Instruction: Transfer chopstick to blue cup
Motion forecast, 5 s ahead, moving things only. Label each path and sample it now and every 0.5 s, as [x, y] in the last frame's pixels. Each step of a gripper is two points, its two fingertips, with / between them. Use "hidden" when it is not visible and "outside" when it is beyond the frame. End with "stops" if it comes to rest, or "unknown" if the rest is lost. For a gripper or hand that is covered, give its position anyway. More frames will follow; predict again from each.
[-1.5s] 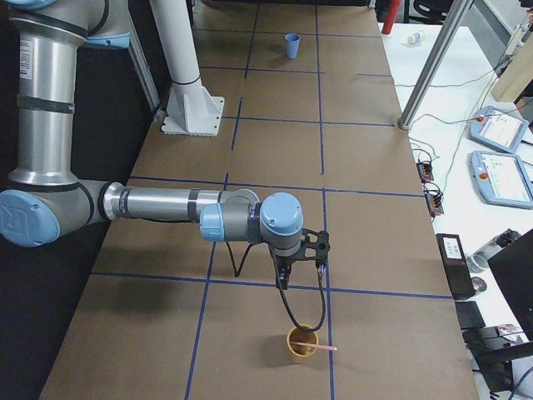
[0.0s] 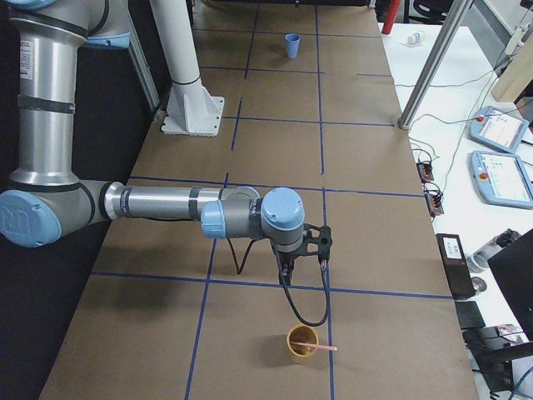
blue cup: [292, 46] [292, 46] [292, 46] [293, 45] [295, 44] [292, 68] [289, 91] [287, 108] stops
robot's left gripper: [295, 6]/[295, 12] [294, 27]/[293, 33] [291, 38]/[291, 44] [290, 44]/[290, 47] [294, 41]/[294, 41] [296, 59]/[296, 59] [289, 97]/[289, 98] [285, 105]/[285, 106] [286, 99]/[287, 105] [300, 71]/[301, 79] [310, 40]/[308, 48]
robot's right gripper: [291, 247]/[287, 278] [294, 240]/[291, 271] [294, 239]/[292, 270] [294, 239]/[292, 269] [292, 241]/[290, 271] [292, 241]/[289, 271] [292, 240]/[289, 270] [292, 239]/[288, 269] [291, 239]/[288, 269] [287, 252]/[283, 282] [298, 281]/[296, 313]

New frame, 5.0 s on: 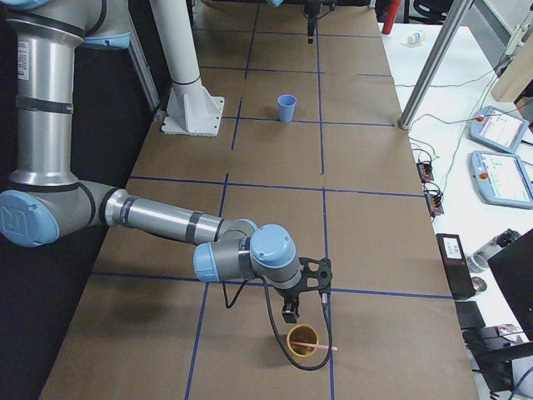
pink chopstick: [313, 346] [313, 346] [313, 346] [313, 346] [314, 345] [316, 344] [327, 301] [341, 239] [351, 177] [341, 118] [324, 86]
robot's left gripper: [310, 39]/[308, 48] [314, 18]/[311, 27] [315, 15]/[312, 24] [316, 14]/[312, 23] [315, 14]/[312, 24] [315, 14]/[312, 24] [315, 13]/[312, 23] [313, 13]/[309, 22] [316, 7]/[311, 17] outside/[314, 6] outside/[314, 2]
robot's right gripper: [298, 282]/[296, 314] [312, 307]/[310, 342] [320, 322]/[316, 357] [331, 332]/[327, 367] [332, 340]/[329, 362] [340, 342]/[340, 346] [350, 338]/[349, 342] [371, 270]/[370, 274] [381, 169]/[380, 171] [362, 93]/[362, 95] [331, 67]/[331, 68]

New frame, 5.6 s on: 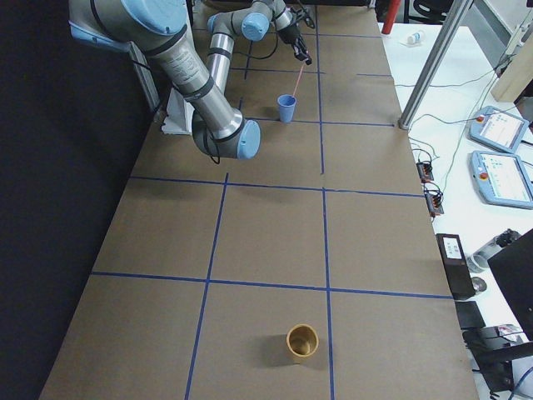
pink chopstick: [298, 80] [292, 83] [289, 87] [292, 93] [294, 100] hidden hidden hidden [295, 102] stops
robot's left gripper: outside/[312, 3] outside/[311, 3] outside/[311, 3] outside/[311, 3] outside/[309, 1] outside/[298, 3] stops
robot's right gripper: [310, 64]/[310, 65] [300, 67]/[300, 69] [298, 70]/[298, 73] [296, 60]/[297, 72] [309, 75]/[309, 90] [325, 127]/[330, 145] [311, 194]/[314, 218] [301, 230]/[300, 258] [297, 239]/[295, 269] [297, 242]/[294, 272] [295, 245]/[292, 275]

